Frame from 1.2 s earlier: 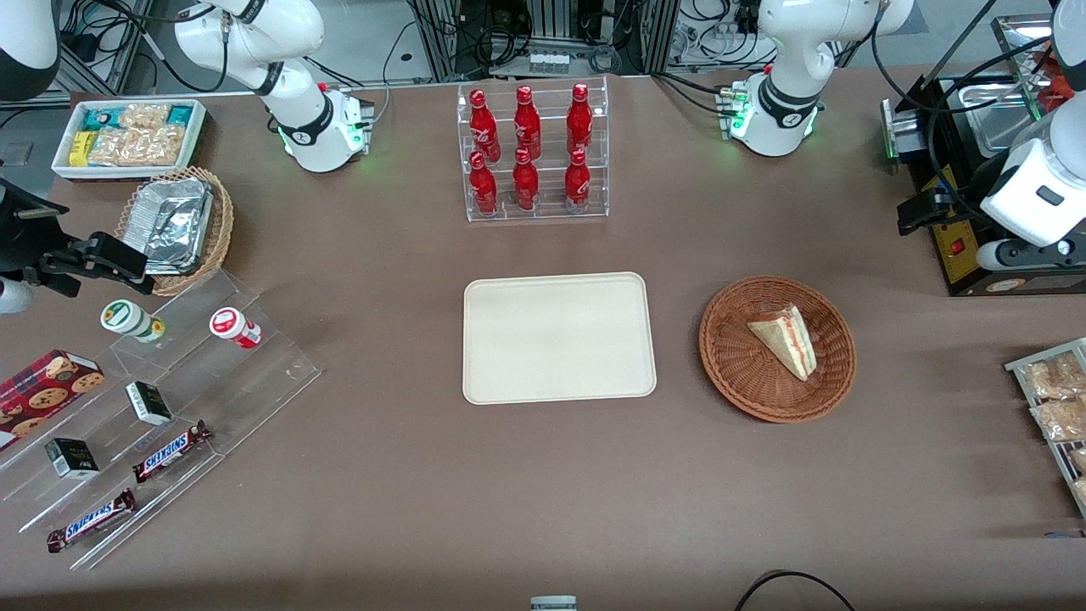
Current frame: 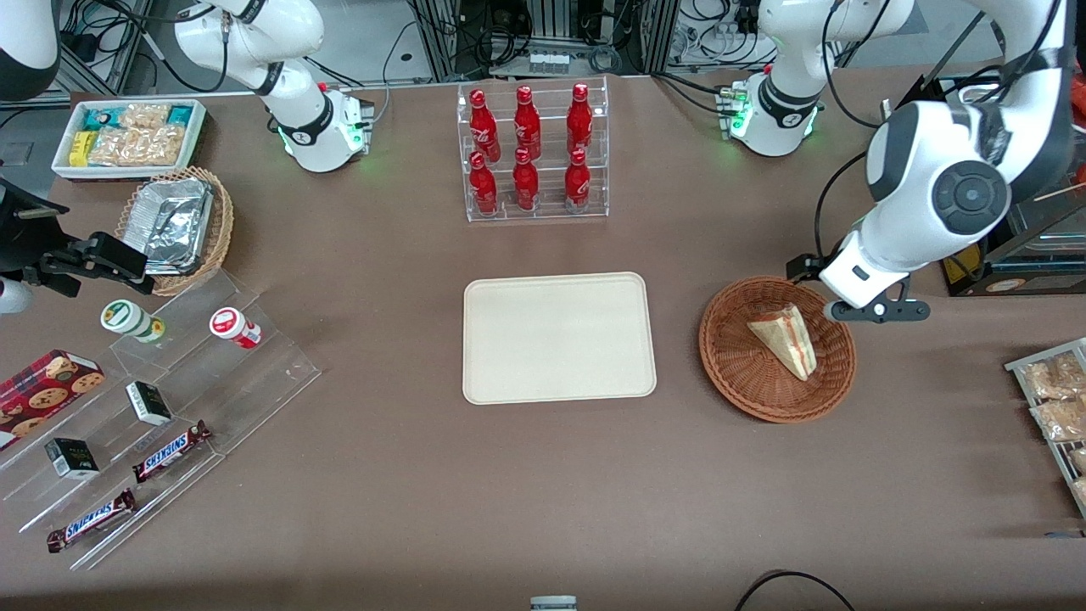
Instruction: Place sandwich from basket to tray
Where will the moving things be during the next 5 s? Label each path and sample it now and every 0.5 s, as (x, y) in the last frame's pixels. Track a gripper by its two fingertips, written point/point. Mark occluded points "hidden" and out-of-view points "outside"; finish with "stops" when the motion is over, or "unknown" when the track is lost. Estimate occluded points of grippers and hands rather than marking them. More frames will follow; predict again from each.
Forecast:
wrapped triangular sandwich: (786, 339) (786, 339) (786, 339) (786, 339) (786, 339) (786, 339) (778, 337) (727, 333) (643, 328) (595, 331) (559, 333)
gripper: (799, 279)/(855, 278) (783, 306)/(831, 291) (778, 318)/(815, 291) (773, 330)/(807, 302) (771, 335)/(802, 305) (778, 327)/(789, 317) (779, 321)/(785, 316) (722, 305)/(728, 302) (636, 301)/(642, 299) (581, 313)/(587, 311) (553, 306)/(559, 304)

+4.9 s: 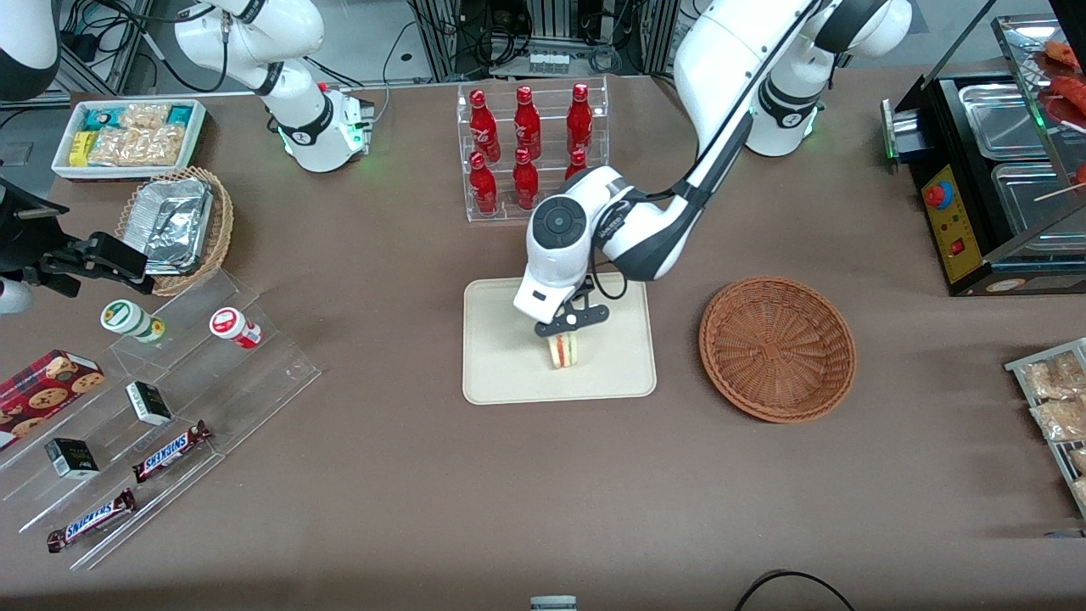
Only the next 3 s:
gripper: (556, 307)/(561, 306) (550, 312)/(562, 309) (531, 320)/(574, 307) (557, 315)/(604, 300) (611, 326)/(661, 310) (692, 334)/(746, 322) (768, 309)/(827, 300)

